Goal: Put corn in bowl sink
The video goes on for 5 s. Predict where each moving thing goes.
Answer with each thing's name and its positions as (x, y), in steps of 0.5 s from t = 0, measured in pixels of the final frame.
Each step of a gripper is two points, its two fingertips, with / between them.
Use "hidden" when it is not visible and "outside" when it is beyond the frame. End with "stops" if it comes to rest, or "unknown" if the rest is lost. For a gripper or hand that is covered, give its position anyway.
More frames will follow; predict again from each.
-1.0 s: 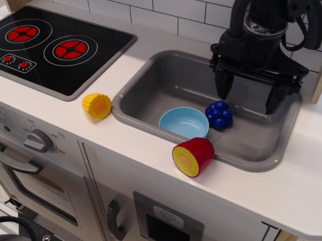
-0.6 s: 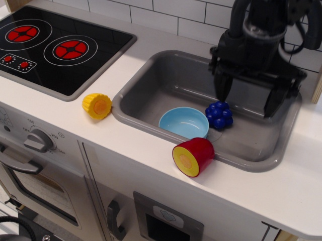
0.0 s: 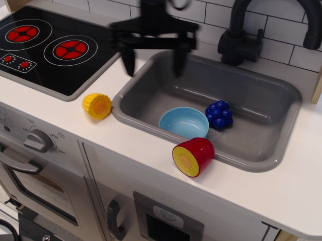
yellow toy corn piece: (97, 106) (97, 106) (97, 106) (98, 106) (100, 105) (101, 103) (103, 99) (127, 94) (189, 102) (199, 118) (191, 127)
black robot gripper: (131, 76)/(178, 76) (83, 80)/(128, 71) (72, 94)/(115, 83) (80, 110)/(120, 97) (88, 118)/(126, 105) (90, 118)/(125, 106) (93, 116)/(123, 106) (119, 112)/(148, 100) (182, 119)/(208, 107) (194, 134)/(218, 122) (190, 138)/(217, 123)

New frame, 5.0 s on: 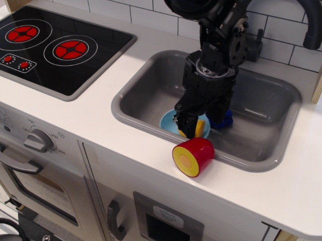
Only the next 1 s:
yellow toy corn piece: (191, 127) (182, 131) (182, 131)
black robot gripper: (190, 138)/(217, 123) (185, 131)/(215, 115) (188, 115)/(220, 100)

